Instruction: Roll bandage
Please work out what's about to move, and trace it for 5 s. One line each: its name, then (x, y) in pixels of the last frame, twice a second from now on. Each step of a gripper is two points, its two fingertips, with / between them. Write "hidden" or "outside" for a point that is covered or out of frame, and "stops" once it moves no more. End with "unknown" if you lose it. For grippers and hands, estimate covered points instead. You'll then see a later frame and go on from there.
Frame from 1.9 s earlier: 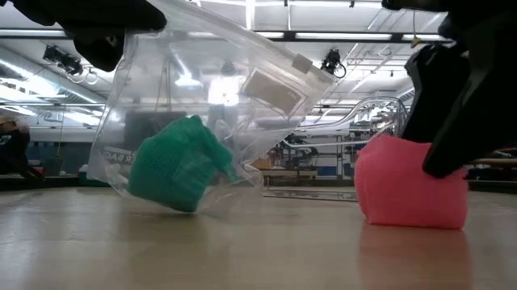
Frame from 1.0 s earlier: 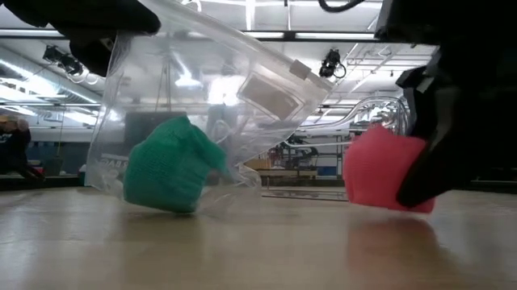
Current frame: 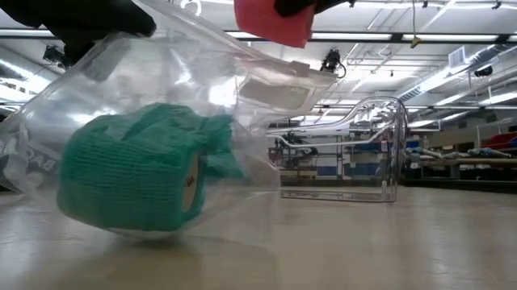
clear zipper bag: (166, 125) (168, 122) (170, 93) (168, 93) (171, 86) (178, 93) (157, 91) (140, 84) (143, 82) (146, 78) (154, 75)
green bandage roll: (139, 169) (143, 168) (140, 142) (140, 149) (135, 147) (150, 145) (141, 142) (99, 125) (103, 123) (122, 122) (143, 123)
pink bandage roll: (275, 10) (239, 3) (225, 2) (231, 4) (237, 1) (224, 6) (235, 33) (212, 8) (207, 3) (214, 11) (223, 20)
robot's left gripper: (151, 27)/(151, 27) (156, 25)/(156, 24) outside outside (177, 3)/(177, 2) outside outside outside outside outside outside
robot's right gripper: (284, 12)/(283, 22) (248, 12)/(249, 21) outside/(233, 10) (241, 13)/(241, 24) outside outside/(221, 13) (229, 13)/(229, 30) outside/(214, 10) outside (220, 1)/(220, 24) (209, 2)/(212, 19)

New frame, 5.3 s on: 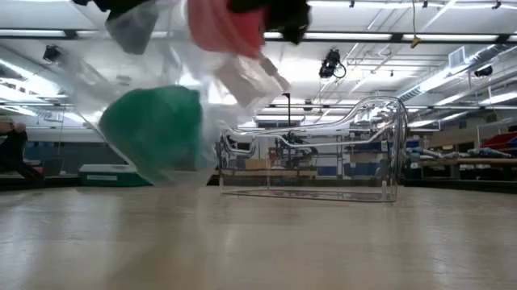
clear zipper bag: (168, 81) (153, 71) (138, 61) (135, 56) (150, 58) (166, 52) (168, 44) (168, 34) (167, 27) (166, 19) (166, 12)
green bandage roll: (153, 132) (131, 110) (109, 88) (111, 81) (152, 99) (167, 92) (168, 87) (171, 75) (166, 57) (160, 40) (155, 23)
pink bandage roll: (226, 20) (217, 12) (208, 5) (208, 0) (224, 0) (225, 0) (233, 0) (226, 0) (233, 0) (240, 0) (246, 0)
robot's right gripper: (231, 22)/(233, 37) (225, 8)/(224, 27) outside/(224, 19) (220, 27)/(223, 39) outside outside outside outside outside outside outside

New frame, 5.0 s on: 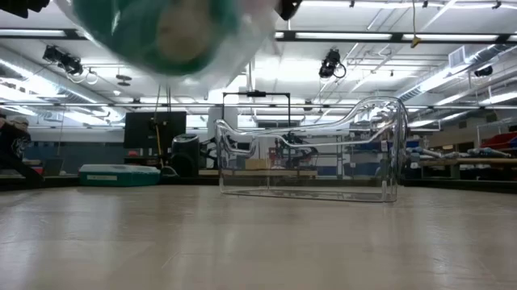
clear zipper bag: (166, 12) (160, 8) (155, 4) (129, 32) (161, 61) (146, 89) (90, 100) (79, 97) (80, 113) (77, 117) (83, 97)
green bandage roll: (155, 23) (153, 20) (152, 18) (89, 53) (133, 93) (117, 134) (35, 160) (6, 163) (13, 167) (24, 169) (54, 157)
pink bandage roll: (246, 0) hidden hidden (238, 0) (249, 16) (246, 24) (223, 25) (206, 34) (203, 56) (196, 60) (192, 32)
robot's left gripper: outside outside outside outside outside (239, 32)/(239, 32) (208, 64)/(208, 64) (197, 70)/(197, 69) (200, 63)/(200, 63) (203, 53)/(203, 53) (206, 45)/(206, 44)
robot's right gripper: outside outside outside outside (254, 14)/(248, 32) (249, 11)/(244, 31) (216, 36)/(214, 55) (203, 38)/(205, 58) (222, 74)/(223, 89) (210, 84)/(212, 95) (196, 63)/(198, 75)

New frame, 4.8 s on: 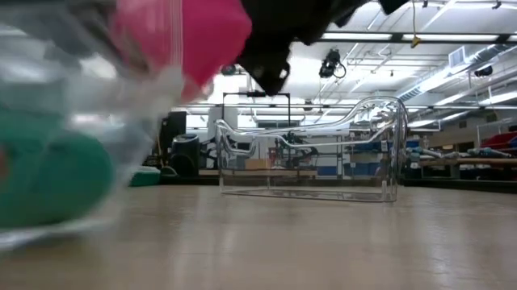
clear zipper bag: (65, 105) (111, 86) (157, 67) (204, 59) (252, 91) (301, 123) (314, 107) (342, 68) (364, 92) (370, 90) (377, 90)
green bandage roll: (34, 168) (85, 142) (137, 116) (186, 101) (227, 133) (268, 165) (278, 155) (305, 126) (329, 153) (337, 152) (342, 157)
pink bandage roll: (179, 36) (211, 27) (243, 17) (274, 16) (303, 47) (333, 78) (344, 72) (371, 23) (385, 63) (391, 59) (399, 62)
robot's left gripper: (205, 46)/(204, 46) (210, 26)/(210, 25) (217, 9)/(217, 8) outside outside (349, 42)/(349, 42) (336, 52)/(336, 52) (339, 30)/(339, 30) (340, 13)/(340, 12) (340, 9)/(340, 8) (340, 6)/(340, 6)
robot's right gripper: (190, 39)/(191, 56) (178, 56)/(181, 67) (196, 37)/(198, 50) (283, 16)/(282, 26) outside/(337, 7) (340, 71)/(338, 77) (330, 69)/(323, 80) (349, 2)/(341, 30) (373, 3)/(364, 30) (474, 26)/(452, 50) (475, 79)/(457, 96)

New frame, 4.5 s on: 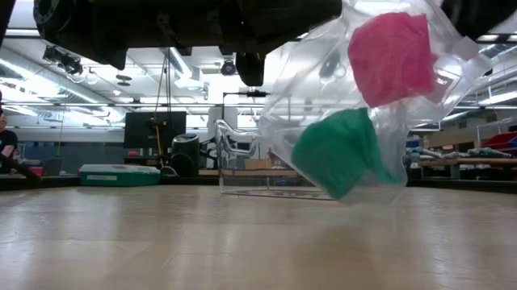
clear zipper bag: (370, 90) (377, 90) (385, 90) (392, 90) (372, 87) (365, 85) (394, 81) (379, 68) (374, 68) (340, 55) (324, 44)
green bandage roll: (337, 152) (342, 157) (348, 161) (353, 166) (352, 157) (349, 155) (343, 166) (353, 135) (347, 134) (313, 120) (314, 100)
pink bandage roll: (391, 59) (399, 62) (407, 64) (414, 67) (383, 58) (364, 61) (391, 89) (403, 46) (392, 48) (341, 47) (318, 38)
robot's left gripper: (340, 9)/(340, 8) (340, 6)/(340, 6) outside (343, 11)/(343, 11) (343, 25)/(343, 24) outside (343, 14)/(343, 12) outside outside outside outside
robot's right gripper: (474, 26)/(452, 50) (475, 79)/(457, 96) outside/(493, 117) (393, 46)/(386, 69) outside/(349, 15) outside/(369, 31) outside outside outside outside/(325, 5) outside

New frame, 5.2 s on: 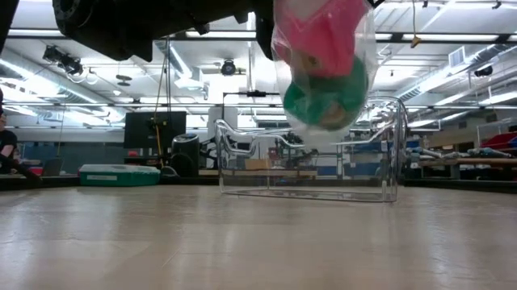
clear zipper bag: (325, 40) (339, 50) (354, 60) (369, 86) (376, 103) (371, 105) (358, 105) (342, 104) (333, 102) (322, 98) (307, 109)
green bandage roll: (326, 92) (326, 110) (326, 128) (341, 158) (349, 174) (340, 173) (330, 173) (320, 177) (316, 174) (301, 173) (293, 170)
pink bandage roll: (318, 32) (339, 47) (359, 62) (372, 77) (377, 83) (378, 82) (367, 79) (342, 76) (340, 78) (335, 81) (324, 91)
robot's left gripper: outside outside outside (334, 13)/outside (331, 17)/outside outside outside outside (273, 3)/outside outside (274, 14)/outside
robot's right gripper: outside outside outside outside/(348, 9) (374, 56)/(352, 75) (374, 50)/(353, 70) (370, 31)/(347, 55) outside/(375, 31) outside outside/(467, 30) (509, 55)/(474, 86)

